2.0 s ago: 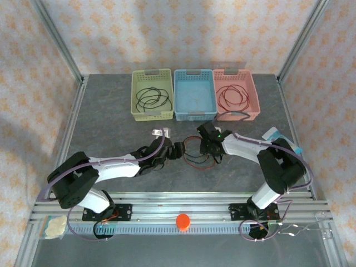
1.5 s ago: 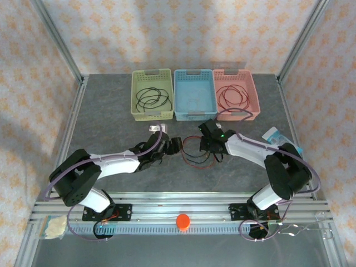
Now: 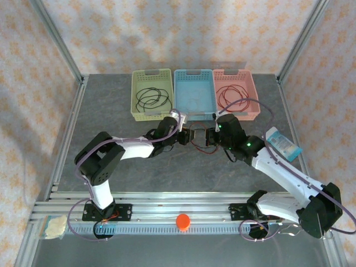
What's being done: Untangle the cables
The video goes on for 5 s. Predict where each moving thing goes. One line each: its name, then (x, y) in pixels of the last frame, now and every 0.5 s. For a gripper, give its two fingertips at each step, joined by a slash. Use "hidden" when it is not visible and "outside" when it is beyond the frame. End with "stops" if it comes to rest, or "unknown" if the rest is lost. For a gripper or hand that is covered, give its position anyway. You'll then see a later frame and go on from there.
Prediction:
red cable: (204, 139) (204, 135) (201, 127) (198, 124) (196, 123) (196, 119) (197, 108) (213, 98) (226, 93) (229, 95) (233, 97)
robot's left gripper: (187, 129)/(194, 131) (192, 127)/(192, 127) (184, 118)/(184, 118) (180, 108)/(180, 108) (182, 108)/(182, 108) (180, 109)/(187, 113) (179, 113)/(186, 116) (174, 120)/(189, 125) (175, 103)/(192, 108) (179, 88)/(198, 91) (181, 85)/(200, 88)
robot's right gripper: (208, 132)/(208, 132) (209, 130)/(210, 130) (208, 117)/(225, 115) (196, 117)/(211, 112) (193, 113)/(197, 111) (191, 105)/(191, 105) (201, 95)/(201, 95) (220, 78)/(220, 78) (228, 77)/(228, 77) (240, 64)/(240, 64) (248, 66)/(248, 66)

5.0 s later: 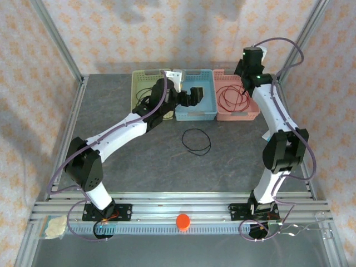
robot's left gripper: (181, 85)/(200, 88) (179, 98)/(197, 100) (176, 110)/(193, 112) (176, 119)/(193, 122) (174, 132)/(188, 134) (175, 140)/(188, 141) (176, 138)/(187, 138) (157, 136)/(168, 134) (153, 135)/(164, 133) (158, 137)/(170, 134) (165, 141)/(177, 136)
robot's right gripper: (248, 66)/(248, 66) (243, 80)/(243, 80) (232, 93)/(235, 94) (226, 89)/(239, 93) (233, 89)/(244, 94) (216, 125)/(224, 127) (199, 143)/(208, 144) (187, 149)/(199, 145) (187, 148)/(196, 145) (190, 148)/(192, 147) (186, 149)/(187, 148)

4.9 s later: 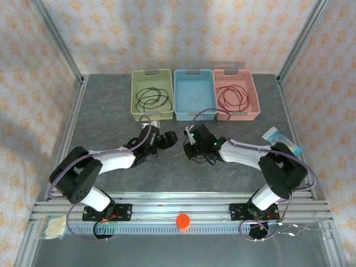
black cable: (197, 149) (197, 149) (197, 149) (198, 149) (198, 151) (198, 154) (195, 154) (177, 130) (160, 107) (151, 90) (154, 91)
robot's left gripper: (164, 140)/(175, 136) (163, 140)/(174, 135) (155, 139)/(165, 133) (155, 139)/(165, 133) (164, 144)/(174, 138) (176, 143)/(184, 138) (186, 143)/(188, 142) (187, 133)/(187, 133) (153, 96)/(153, 96) (140, 68)/(140, 67) (145, 80)/(150, 77)
robot's right gripper: (186, 149)/(187, 149) (186, 149)/(190, 148) (182, 149)/(188, 147) (188, 149)/(188, 148) (189, 151)/(189, 151) (187, 151)/(187, 151) (186, 152)/(186, 152) (184, 144)/(193, 140) (200, 117)/(217, 117) (201, 116)/(218, 118) (202, 117)/(220, 119)

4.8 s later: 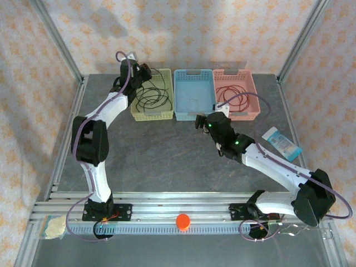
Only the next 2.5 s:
black cable: (154, 87) (154, 96) (153, 100) stops
robot's left gripper: (147, 68)/(147, 68) (136, 85)/(152, 78) (108, 114)/(124, 105) (92, 129)/(112, 120) (96, 128)/(116, 122) (97, 123)/(117, 118)
robot's right gripper: (202, 116)/(219, 118) (210, 119)/(229, 122) (236, 117)/(256, 127) (245, 121)/(264, 129) (243, 117)/(262, 123) (242, 122)/(261, 127)

